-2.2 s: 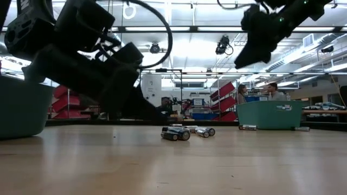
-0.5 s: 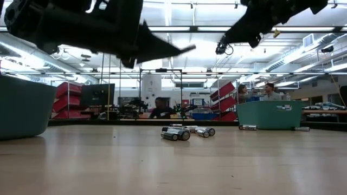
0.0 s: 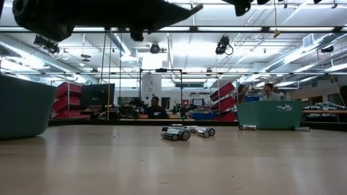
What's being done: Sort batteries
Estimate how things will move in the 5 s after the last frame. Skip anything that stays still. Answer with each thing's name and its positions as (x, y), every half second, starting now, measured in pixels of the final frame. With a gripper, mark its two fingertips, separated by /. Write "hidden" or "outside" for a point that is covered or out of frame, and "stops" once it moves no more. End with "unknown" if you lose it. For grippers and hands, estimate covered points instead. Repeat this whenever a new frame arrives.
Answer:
slim dark battery: (195, 10) hidden hidden hidden hidden hidden hidden (242, 75) hidden hidden hidden
robot's left gripper: (187, 14)/(187, 13) outside outside outside outside (188, 15)/(195, 9) (178, 30)/(187, 29) (194, 52)/(199, 50) (193, 62)/(196, 60) (181, 83)/(184, 82) (172, 102)/(172, 101)
robot's right gripper: outside outside outside outside outside outside (230, 49)/(231, 50) (245, 82)/(245, 82) (254, 102)/(254, 102) (252, 114)/(254, 114) (246, 108)/(250, 108)

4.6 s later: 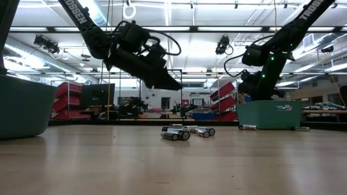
silver Energizer battery: (178, 134) (178, 134) (178, 134) (178, 134) (178, 134) (178, 134) (179, 134) (181, 134) (182, 134) (186, 133) (186, 132)
robot's left gripper: (179, 89)/(181, 88) (172, 103)/(170, 101) (159, 110)/(152, 103) (159, 105)/(146, 102) (159, 107)/(147, 108) (167, 117)/(155, 121) (166, 127)/(154, 132) (169, 134)/(158, 139) (163, 137)/(159, 139) (167, 134)/(167, 134) (167, 133)/(166, 133)
robot's right gripper: (251, 113)/(253, 113) (244, 106)/(247, 106) (237, 102)/(239, 102) (235, 101)/(237, 101) (237, 102)/(239, 102) (242, 105)/(244, 105) (239, 104)/(241, 104) (237, 102)/(238, 102) (234, 83)/(236, 84) (231, 65)/(233, 67) (230, 59)/(232, 61)

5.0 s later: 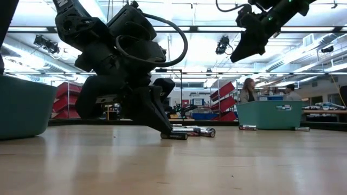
slim black Duracell battery: (174, 136) (172, 136) (172, 136) (173, 136) (173, 136) (173, 136) (172, 131) (182, 98) (194, 60) (203, 24) (204, 11)
robot's left gripper: (167, 133)/(166, 133) (169, 133)/(164, 135) (170, 132)/(164, 135) (168, 134)/(162, 137) (171, 141)/(166, 143) (169, 143)/(168, 143) (169, 129)/(169, 130) (178, 103)/(178, 104) (196, 48)/(196, 48) (199, 23)/(199, 23) (200, 5)/(200, 5)
robot's right gripper: (230, 59)/(232, 61) (230, 59)/(231, 60) (230, 59)/(231, 60) (230, 58)/(231, 60) (230, 58)/(231, 60) (229, 57)/(230, 59) (229, 57)/(230, 59) (229, 56)/(230, 58) (219, 31)/(218, 33) (215, 8)/(213, 11) outside

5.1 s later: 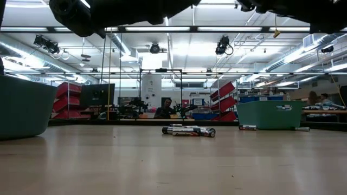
robot's left gripper: outside (201, 4)/(202, 4) (200, 5)/(200, 5) outside outside (201, 4)/(202, 4) (202, 0)/outside outside outside outside outside

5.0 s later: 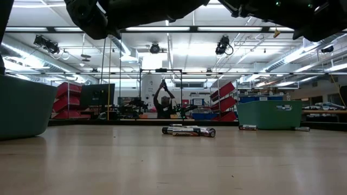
slim black Duracell battery: (207, 1) (212, 18) (239, 45) hidden hidden hidden hidden hidden hidden hidden hidden
robot's left gripper: outside (199, 31)/(206, 33) (191, 48)/(199, 51) (191, 49)/(199, 50) (191, 49)/(199, 51) (192, 47)/(199, 49) (190, 51)/(198, 53) (185, 65)/(192, 69) (171, 99)/(167, 101) (171, 114)/(167, 116) (173, 118)/(168, 121)
robot's right gripper: outside (210, 11)/(210, 12) (238, 49)/(239, 50) (254, 88)/(255, 88) (256, 90)/(260, 91) (228, 42)/(230, 44) (231, 60)/(231, 60) (243, 66)/(243, 66) stops

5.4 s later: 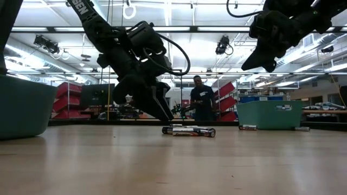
silver and black battery: (175, 131) (174, 131) (173, 131) (173, 131) (173, 131) (173, 131) (173, 131) (173, 131) (173, 131) (170, 131) (166, 132)
robot's left gripper: (171, 119)/(166, 120) (171, 126)/(166, 127) (171, 132)/(167, 134) (167, 135)/(162, 136) (170, 133)/(165, 134) (173, 130)/(169, 132) (174, 128)/(173, 128) (180, 127)/(178, 128) (179, 128)/(177, 128) (180, 129)/(176, 130) (177, 132)/(173, 134)

